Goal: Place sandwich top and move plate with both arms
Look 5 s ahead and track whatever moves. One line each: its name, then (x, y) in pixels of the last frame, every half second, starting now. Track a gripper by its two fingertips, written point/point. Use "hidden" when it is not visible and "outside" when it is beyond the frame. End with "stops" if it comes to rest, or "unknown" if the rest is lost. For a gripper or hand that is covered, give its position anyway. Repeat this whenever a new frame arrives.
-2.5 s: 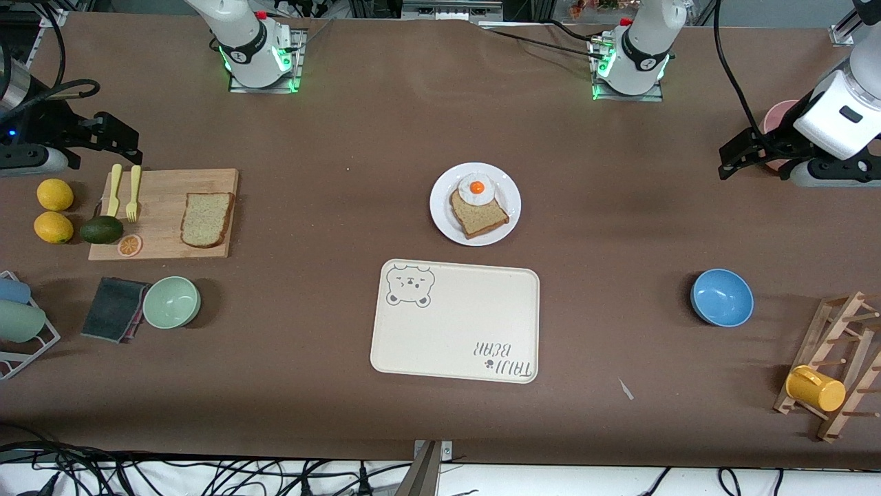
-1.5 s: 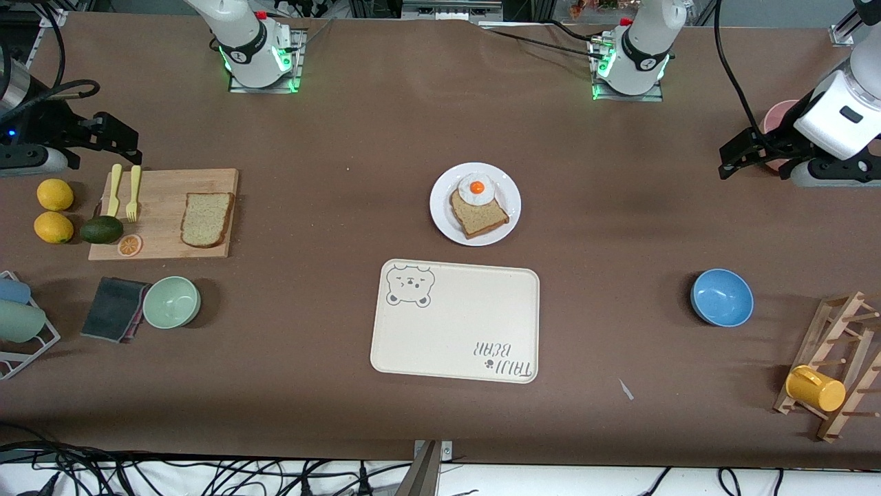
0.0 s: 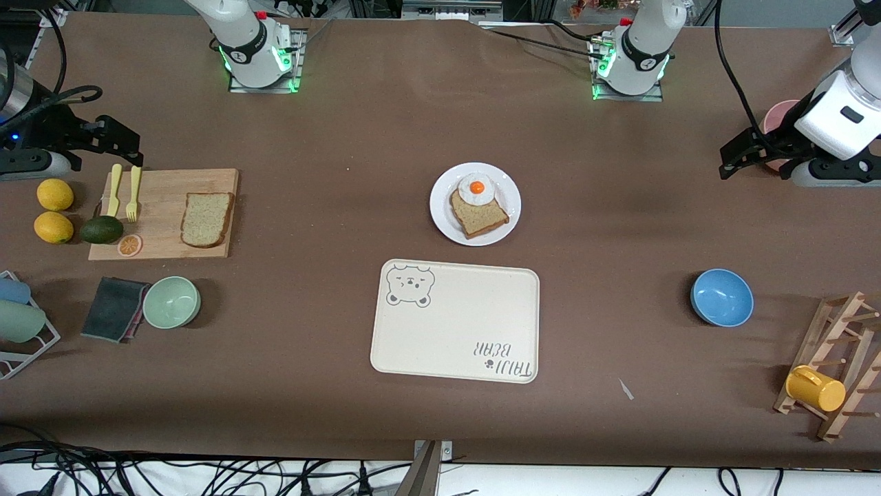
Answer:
robot's right gripper: (83, 166)/(139, 162) (92, 167)/(146, 163) (119, 180)/(169, 176) (144, 192)/(190, 188) (159, 198)/(203, 196) (178, 204)/(221, 206) (198, 221)/(239, 222) (197, 227)/(236, 226) (199, 226)/(232, 224) (208, 228)/(231, 226) (214, 228)/(229, 227)

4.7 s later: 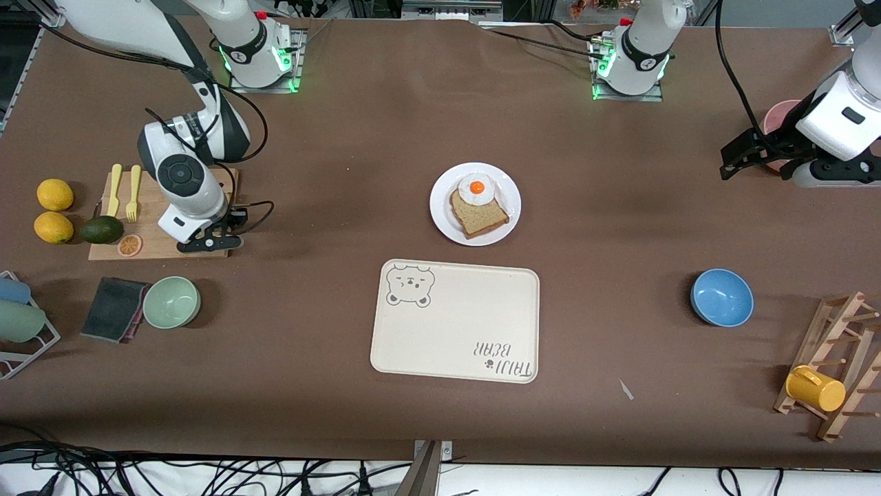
top bread slice: (207, 219) (207, 219) (207, 219) (207, 221) (207, 223) hidden hidden hidden (458, 192) (467, 195) (470, 197)
robot's right gripper: (211, 228)/(231, 227) (215, 228)/(227, 227) (220, 228)/(222, 228) (219, 228)/(222, 228) (213, 233)/(216, 233) (248, 231)/(250, 231) (327, 219)/(330, 219) (423, 194)/(425, 194) (466, 191)/(469, 191) (474, 199)/(476, 199) (478, 200)/(480, 200)

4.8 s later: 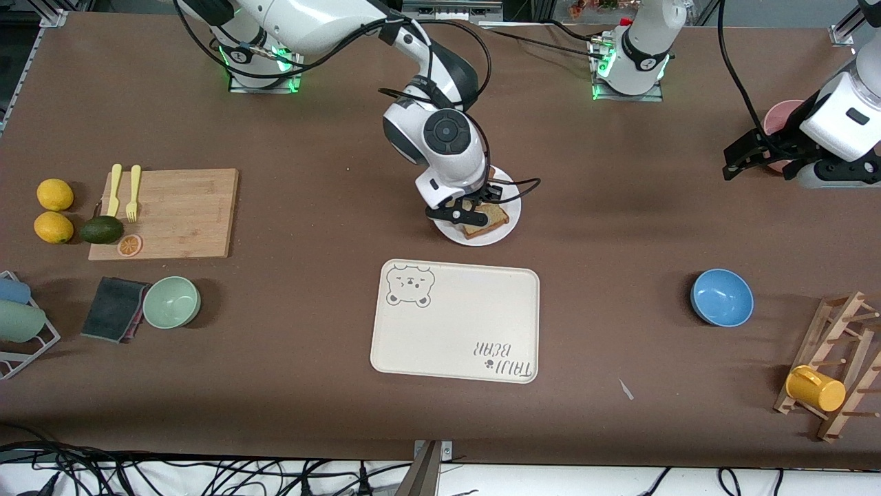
robot's left gripper: (726, 174)/(781, 174) (726, 174)/(781, 174) (725, 174)/(779, 174) (723, 174)/(778, 174) (707, 178)/(759, 179) (658, 182)/(704, 189) (598, 215)/(633, 222) (559, 221)/(586, 230) (547, 221)/(564, 233) (540, 222)/(552, 234) (526, 202)/(534, 214)
robot's right gripper: (475, 200)/(477, 201) (475, 201)/(484, 203) (457, 210)/(487, 215) (401, 226)/(441, 232) (313, 227)/(360, 231) (224, 208)/(277, 208) (144, 196)/(196, 194) (121, 195)/(173, 194) (93, 192)/(145, 195) stops

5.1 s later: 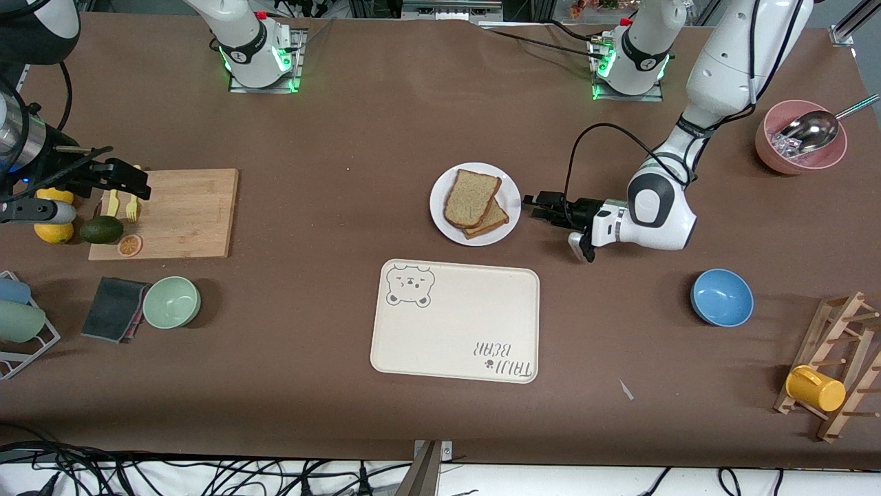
top bread slice: (471, 197) (471, 197) (471, 197) (477, 174) (477, 177) (477, 182) (473, 194) (467, 227) (459, 259) (452, 280) (447, 280)
white round plate: (475, 204) (475, 204) (475, 204) (475, 198) (477, 202) (478, 208) (476, 221) (471, 256) (464, 287) (458, 306) (454, 307)
bottom bread slice: (479, 212) (479, 212) (479, 212) (476, 204) (479, 208) (481, 216) (478, 229) (474, 265) (468, 297) (462, 316) (458, 315)
robot's left gripper: (525, 200)/(532, 212) (516, 196)/(524, 209) (503, 193)/(508, 203) (506, 199)/(506, 200) (508, 200)/(509, 201) (508, 200)/(509, 201) (508, 209)/(508, 209) (506, 248)/(507, 248) (499, 281)/(499, 281) (490, 290)/(490, 290) (484, 289)/(485, 289)

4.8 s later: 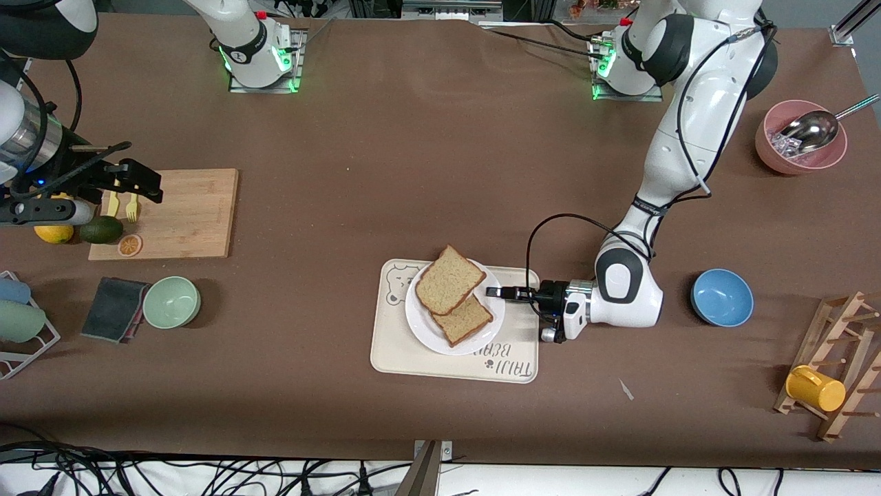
robot's left gripper: (487, 290)/(487, 290) (483, 289)/(485, 289) (494, 294)/(506, 299) (556, 286)/(575, 300) (624, 261)/(656, 281) (675, 213)/(723, 226) (691, 172)/(746, 184) (705, 181)/(760, 190) (708, 180)/(763, 185) stops

